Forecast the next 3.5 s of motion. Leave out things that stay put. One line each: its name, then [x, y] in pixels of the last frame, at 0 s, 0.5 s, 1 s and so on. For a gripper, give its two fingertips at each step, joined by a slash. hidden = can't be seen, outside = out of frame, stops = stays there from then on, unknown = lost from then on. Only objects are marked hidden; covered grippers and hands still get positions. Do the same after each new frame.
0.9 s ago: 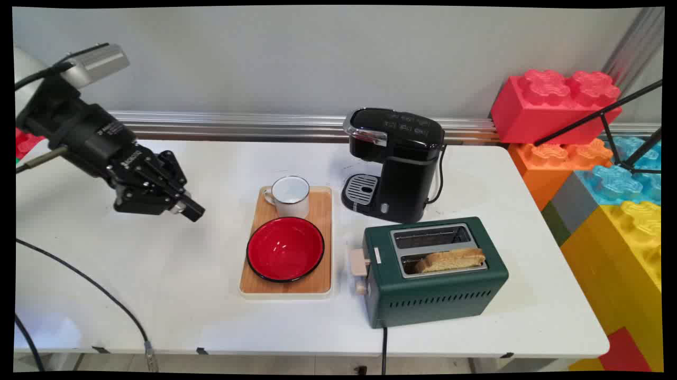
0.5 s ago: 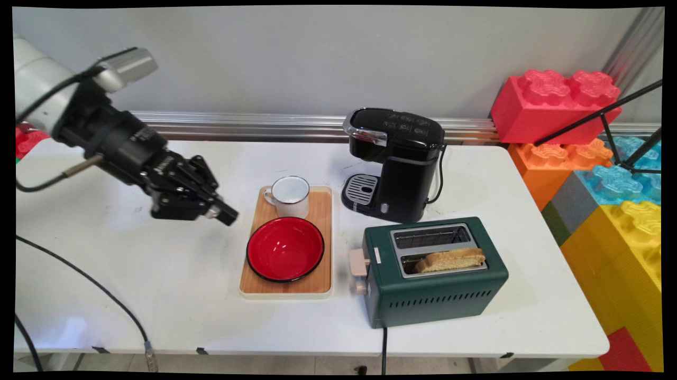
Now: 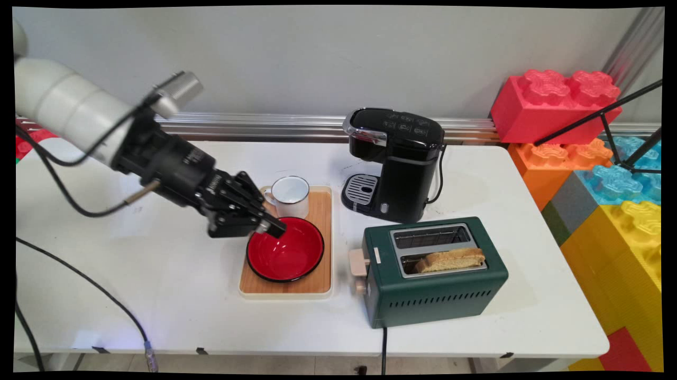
beige toaster lever: [358, 262] [358, 262] [358, 262] [358, 262] [358, 262] [358, 267] [358, 272] [358, 275]
black robot gripper: [279, 235]/[284, 229] [312, 246]/[315, 240] [326, 252]/[329, 245] [339, 257]/[342, 250] [352, 262]/[355, 255] [356, 266]/[359, 260] [357, 270]/[360, 265] [355, 273]/[359, 268]

